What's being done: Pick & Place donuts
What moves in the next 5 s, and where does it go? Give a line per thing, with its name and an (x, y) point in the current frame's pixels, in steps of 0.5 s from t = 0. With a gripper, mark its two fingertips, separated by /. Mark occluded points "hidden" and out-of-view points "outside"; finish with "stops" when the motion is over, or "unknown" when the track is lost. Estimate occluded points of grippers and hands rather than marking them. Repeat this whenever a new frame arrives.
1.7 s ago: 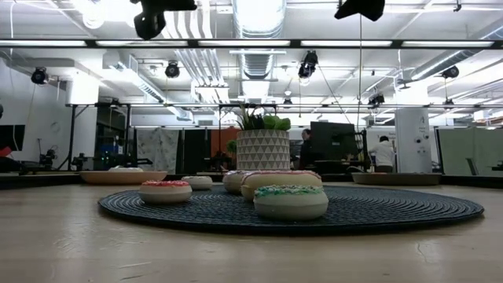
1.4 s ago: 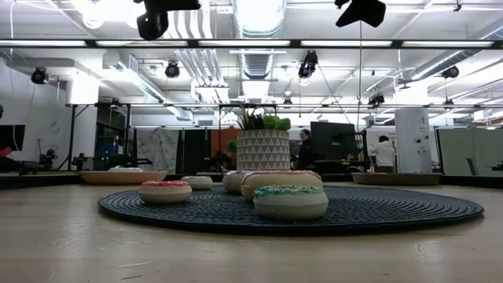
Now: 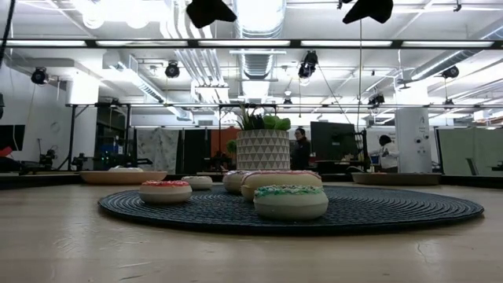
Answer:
robot's left gripper: (234, 16)/outside (242, 41)/(235, 21) (245, 54)/(239, 38) (248, 76)/(246, 61) (252, 114)/(255, 101) (251, 123)/(256, 114) (249, 126)/(256, 118) (249, 145)/(257, 136) (245, 151)/(257, 139) (244, 152)/(256, 143) (241, 166)/(254, 161)
robot's right gripper: (343, 4)/(344, 22) (348, 10)/(348, 26) (367, 1)/(364, 12) outside outside stops

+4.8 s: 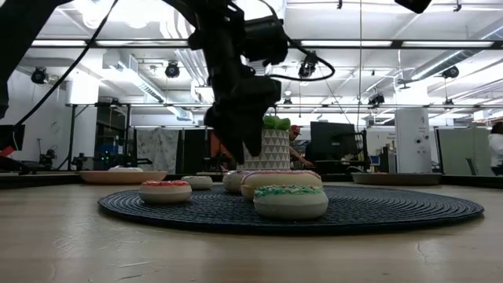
robot's left gripper: (242, 162)/(254, 157) (241, 168)/(253, 164) (240, 177)/(252, 174) (239, 177)/(251, 175) (237, 186)/(249, 185) (238, 186)/(248, 185) (239, 186)/(248, 184) (240, 186)/(249, 184) (246, 185)/(258, 182) stops
robot's right gripper: (398, 1)/(398, 1) (398, 6)/(398, 6) (400, 13)/(400, 13) stops

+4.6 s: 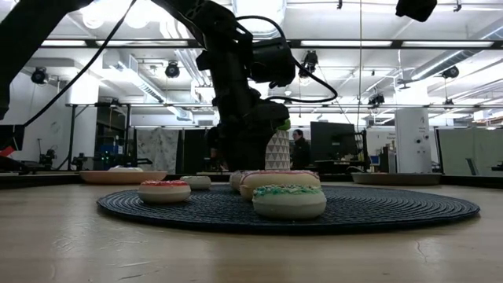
large donut with pale drizzled icing: (257, 182) (260, 179) (266, 167) (260, 150) (228, 144) (216, 146) (197, 146) (179, 146) (165, 149) (157, 156) (150, 163)
robot's left gripper: (248, 184)/(257, 182) (249, 184)/(258, 182) (262, 172)/(271, 168) (254, 154)/(261, 151) (220, 150)/(226, 148) (210, 153)/(216, 152) (187, 150)/(193, 149) (171, 141)/(176, 141) (151, 151)/(158, 152) (141, 161)/(147, 163) (141, 162)/(148, 165)
robot's right gripper: (398, 14)/(398, 14) (398, 14)/(398, 14) (398, 14)/(398, 14) (398, 14)/(398, 14) (396, 13)/(396, 13) (396, 13)/(396, 13) (391, 10)/(391, 10) (385, 6)/(385, 6) (382, 7)/(382, 7) (379, 10)/(379, 10) (374, 7)/(374, 7)

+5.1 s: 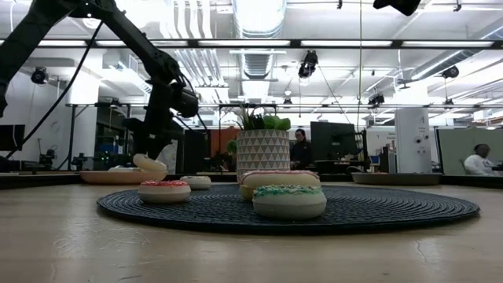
robot's left gripper: (142, 162)/(148, 165) (139, 164)/(146, 167) (138, 166)/(145, 168) (137, 165)/(146, 169) (141, 161)/(151, 164) (139, 153)/(149, 157) (171, 138)/(180, 140) (207, 117)/(215, 116) (230, 85)/(240, 78) (263, 56)/(274, 35) (267, 55)/(275, 31)
robot's right gripper: (374, 7)/(374, 7) (373, 7)/(373, 7) (373, 7)/(373, 7) (373, 7)/(373, 7) (373, 7)/(373, 7) (373, 7)/(373, 7) (374, 7)/(374, 7) (374, 7)/(374, 7) (376, 7)/(376, 7) (389, 1)/(389, 1) (396, 0)/(396, 0)

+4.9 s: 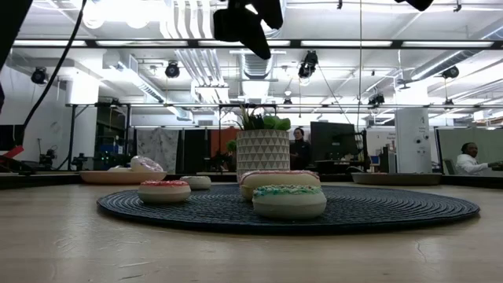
robot's left gripper: (267, 52)/(275, 29) (269, 84)/(278, 63) (268, 119)/(282, 103) (259, 144)/(280, 132) (251, 150)/(272, 143) (245, 156)/(265, 151) (250, 161)/(269, 155) (252, 165)/(272, 158) (253, 168)/(273, 160) (252, 181)/(273, 175) (248, 186)/(268, 182)

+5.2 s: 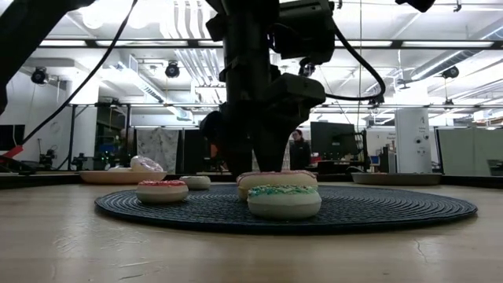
large donut with pink icing: (277, 186) (278, 186) (281, 185) (284, 181) (292, 166) (258, 149) (228, 136) (218, 126) (203, 127) (177, 133) (151, 138)
robot's left gripper: (246, 190)/(265, 187) (247, 191)/(266, 188) (257, 185)/(272, 181) (261, 184)/(273, 180) (274, 168)/(286, 162) (244, 151)/(252, 146) (216, 137)/(222, 136) (210, 126)/(215, 125) (194, 127)/(199, 128) (162, 130)/(167, 131) (134, 137)/(140, 138)
robot's right gripper: (397, 1)/(397, 1) (397, 1)/(397, 1) (397, 1)/(397, 1) (397, 1)/(397, 1) (397, 1)/(397, 1) (397, 2)/(397, 2) (397, 1)/(397, 1) (396, 1)/(396, 1) outside outside outside

